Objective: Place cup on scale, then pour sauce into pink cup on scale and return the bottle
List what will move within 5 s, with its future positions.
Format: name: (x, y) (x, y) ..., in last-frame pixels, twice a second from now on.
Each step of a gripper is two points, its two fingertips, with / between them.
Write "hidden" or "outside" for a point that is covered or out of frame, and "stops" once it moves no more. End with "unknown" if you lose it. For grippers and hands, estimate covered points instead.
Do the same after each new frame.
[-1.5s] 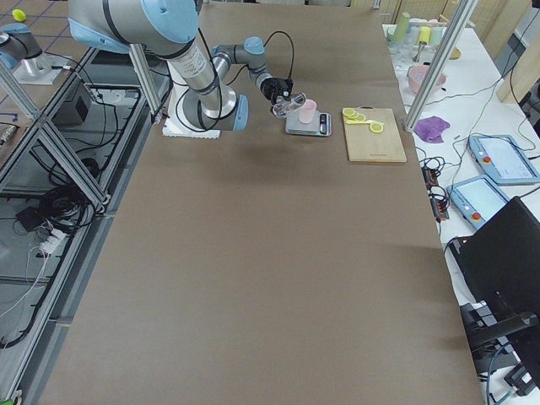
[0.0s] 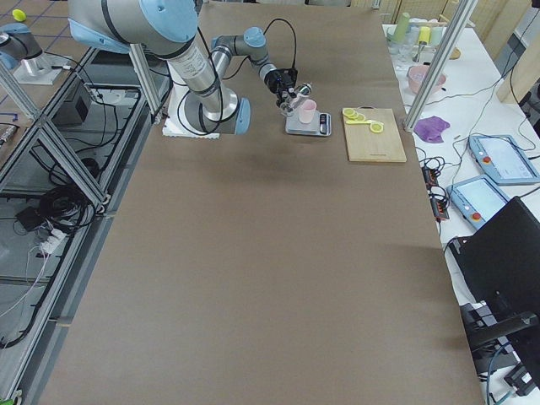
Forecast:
clear glass sauce bottle: (295, 100) (303, 102) (312, 105) (322, 111) (328, 113) (332, 115) (334, 131) (336, 154) (337, 167) (337, 178) (337, 189)
robot's right gripper: (292, 112)/(295, 99) (300, 114)/(303, 102) (306, 121)/(309, 111) (318, 125)/(321, 119) (321, 125)/(326, 124) (326, 124)/(330, 127) (328, 138)/(332, 146) (331, 159)/(335, 169) (337, 175)/(341, 186) (335, 186)/(339, 198) (335, 191)/(338, 204)

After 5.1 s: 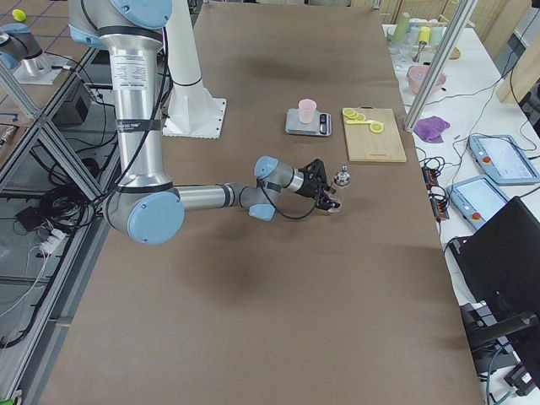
clear glass sauce bottle: (337, 191) (337, 194) (337, 197) (337, 199) stops
robot's right gripper: (336, 192)/(339, 205) (336, 197)/(338, 210) (335, 199)/(338, 212) (334, 201)/(337, 214) (334, 201)/(337, 214) (334, 199)/(336, 214) (332, 197)/(335, 216) (331, 197)/(334, 216) (324, 199)/(327, 219) (312, 200)/(314, 220) (303, 209)/(305, 230)

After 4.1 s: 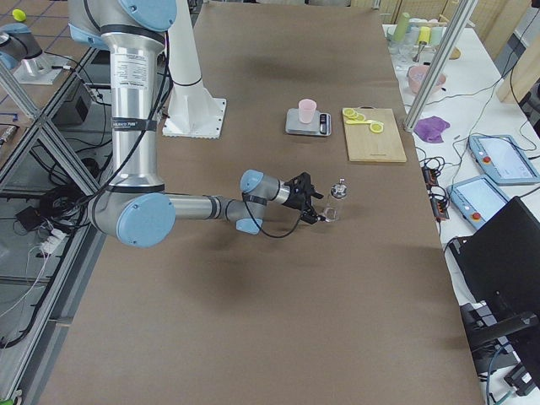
robot's left gripper: (310, 2)/(307, 7) (310, 1)/(307, 7) (310, 1)/(307, 7) (310, 1)/(307, 7) (310, 1)/(307, 7) (310, 1)/(307, 7) (310, 1)/(307, 7) outside/(307, 6) outside/(307, 1) outside outside
robot's right gripper: (322, 199)/(324, 219) (309, 202)/(311, 223) (301, 212)/(304, 234) (303, 236)/(308, 261) (322, 253)/(328, 282) (343, 253)/(351, 282) (342, 248)/(354, 275) (312, 267)/(318, 296) (308, 266)/(314, 295) (305, 265)/(312, 294) (291, 274)/(300, 304)

